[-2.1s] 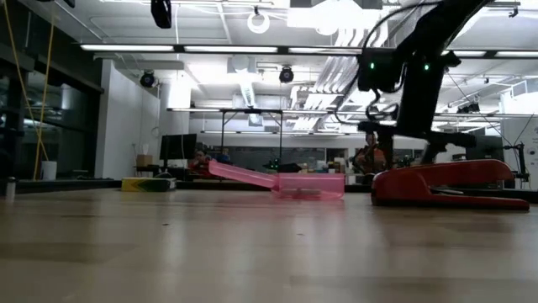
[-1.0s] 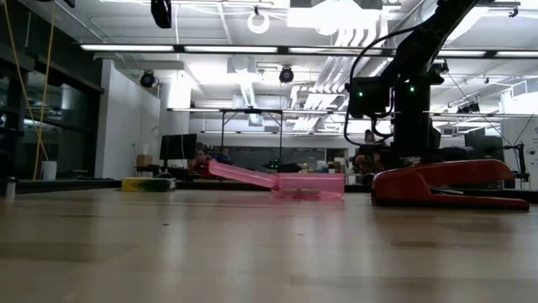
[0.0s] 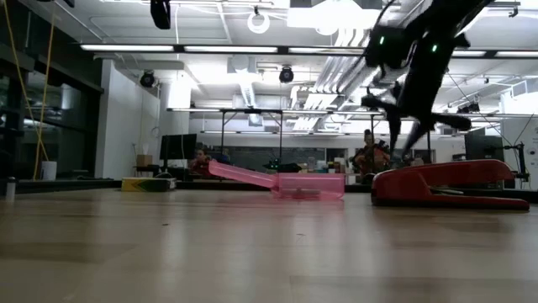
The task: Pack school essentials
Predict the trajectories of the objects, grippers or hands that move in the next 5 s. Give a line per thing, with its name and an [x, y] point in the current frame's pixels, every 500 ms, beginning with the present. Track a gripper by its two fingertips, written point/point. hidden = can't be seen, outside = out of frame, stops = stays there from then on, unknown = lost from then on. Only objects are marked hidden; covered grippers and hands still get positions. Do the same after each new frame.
small grey stationery item: [397, 162] [377, 96] [358, 30] [341, 41] [327, 103] [313, 165] [309, 181] [308, 186] [307, 191] stops
robot's right gripper: [391, 151]/[398, 152] [348, 34]/[350, 40] outside [341, 2]/[340, 9] [309, 114]/[313, 116] [308, 173]/[313, 174] [309, 176]/[316, 178] [301, 140]/[314, 143] [329, 20]/[330, 37] outside/[348, 11] outside/[348, 12]

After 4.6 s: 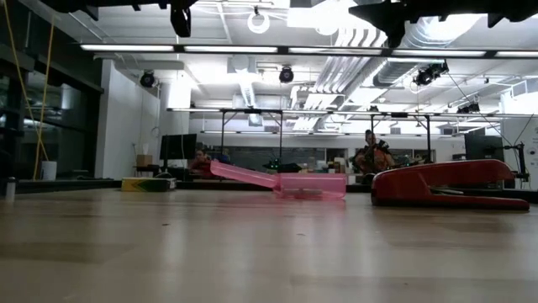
yellow and green crayon box: [149, 184] [149, 184] [149, 184] [149, 184] [149, 184] [149, 184] [151, 169] [200, 85] [225, 39] [232, 35] [242, 46]
robot's left gripper: outside outside [199, 44]/[206, 39] [159, 141]/[167, 141] [145, 177]/[150, 181] [146, 179]/[147, 180] [157, 155]/[157, 155] [196, 68]/[196, 68] [220, 21]/[220, 21] [226, 14]/[226, 14] [231, 19]/[231, 19]
robot's right gripper: outside/[348, 11] outside/[348, 12] [351, 2]/[348, 21] [351, 4]/[348, 22] [350, 7]/[349, 25] [350, 7]/[349, 26] [350, 7]/[349, 26] [350, 4]/[348, 23] stops

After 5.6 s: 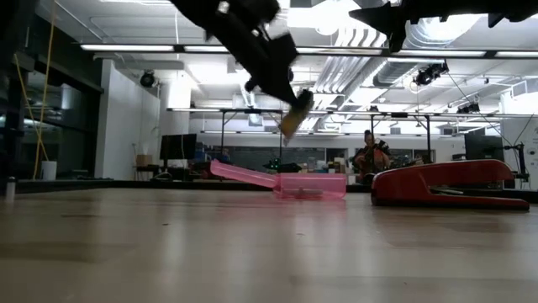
yellow and green crayon box: [297, 115] [304, 147] [298, 167] [300, 174] [302, 178] [302, 178] [301, 179] [296, 183] [292, 188] stops
translucent pink pencil case: [286, 182] [285, 182] [285, 182] [285, 182] [285, 182] [285, 182] [284, 182] [277, 182] [270, 182] stops
small grey stationery item: [307, 192] [307, 192] [307, 192] [307, 192] [307, 192] [307, 192] [306, 192] [299, 192] [293, 193] stops
robot's left gripper: [292, 100]/[292, 100] [296, 152]/[296, 152] [293, 152]/[293, 153] [287, 112]/[294, 113] [264, 15]/[267, 5] outside stops
robot's right gripper: outside/[348, 14] outside/[348, 16] outside/[348, 16] outside/[348, 15] [347, 8]/[349, 25] [329, 93]/[329, 93] [319, 158]/[319, 158] [323, 163]/[323, 163] [312, 144]/[312, 144] [339, 48]/[339, 48] [354, 21]/[354, 21]

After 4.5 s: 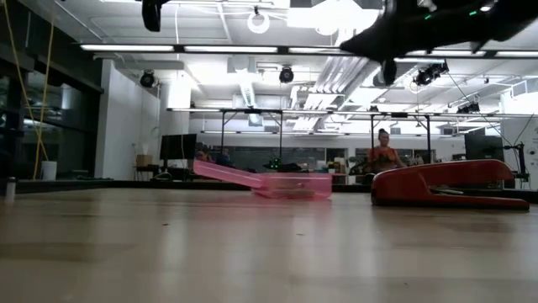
dark marker: hidden hidden hidden hidden hidden hidden hidden hidden hidden [395, 130] [375, 75]
robot's right gripper: [339, 48]/[339, 48] [354, 21]/[354, 21] [414, 117]/[414, 117] [432, 159]/[451, 161] [432, 186]/[455, 188] [440, 194]/[460, 197] [438, 196]/[454, 198] [440, 196]/[449, 198] [447, 195]/[447, 195] [418, 158]/[418, 158] [352, 30]/[352, 30]

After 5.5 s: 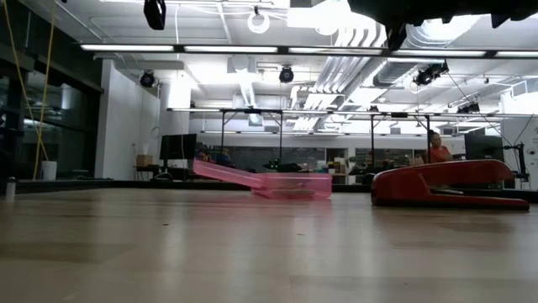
dark marker: [351, 6] [326, 79] [296, 170] [301, 185] [294, 189] stops
robot's right gripper: [351, 8]/[351, 8] [313, 71]/[313, 71] [303, 164]/[303, 164] [306, 177]/[306, 177] [304, 140]/[306, 144] [328, 18]/[325, 33] outside/[334, 13] [346, 8]/[343, 29] [533, 27]/outside outside outside

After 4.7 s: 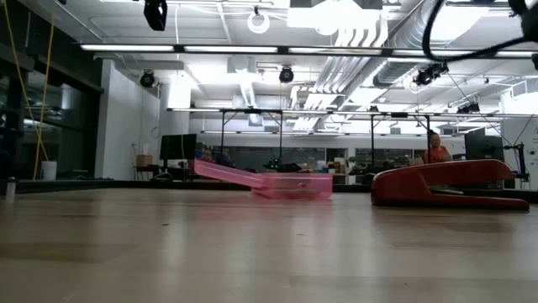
thin dark pen: hidden hidden hidden hidden [475, 111] [306, 59] [277, 24] [277, 24] [302, 146] [306, 176] [304, 183]
robot's right gripper: outside outside outside outside [450, 108]/[454, 112] [304, 51]/[304, 55] [280, 13]/[280, 18] [280, 16]/[280, 21] [299, 138]/[301, 139] [304, 170]/[307, 170] [304, 170]/[312, 172]

